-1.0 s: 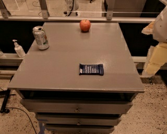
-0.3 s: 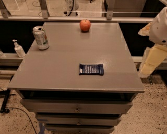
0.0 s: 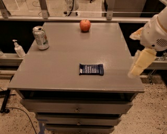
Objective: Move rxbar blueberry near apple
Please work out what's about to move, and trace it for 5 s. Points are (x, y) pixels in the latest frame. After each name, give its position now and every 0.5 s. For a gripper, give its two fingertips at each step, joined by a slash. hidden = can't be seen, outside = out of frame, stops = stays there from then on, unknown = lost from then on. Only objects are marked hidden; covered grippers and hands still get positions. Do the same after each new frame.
dark blue snack bar: (91, 70) (91, 70) (91, 70) (91, 70) (91, 70) (91, 70) (91, 70) (90, 71) (90, 71) (102, 61) (105, 58)
robot gripper with yellow fingers: (130, 37)/(130, 76) (118, 43)/(116, 78) (109, 46)/(106, 80) (102, 49)/(98, 82) (98, 53)/(93, 83) (94, 59)/(90, 81) (92, 62)/(89, 78) (91, 64)/(89, 76) (91, 64)/(88, 75) (102, 54)/(100, 65) (106, 51)/(104, 62)

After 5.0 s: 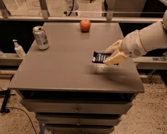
dark blue snack bar: (105, 58) (105, 55) (105, 46) (103, 40) (101, 33) (100, 32) (99, 32) (100, 33) stops
robot gripper with yellow fingers: (106, 51)/(104, 62) (105, 48)/(104, 59) (106, 40)/(103, 48) (104, 34)/(102, 42) (103, 29)/(100, 36) (102, 28)/(99, 34) (101, 27)/(98, 34) (102, 26)/(98, 33) (105, 20)/(97, 36) (112, 19)/(103, 38) (119, 22)/(114, 42)

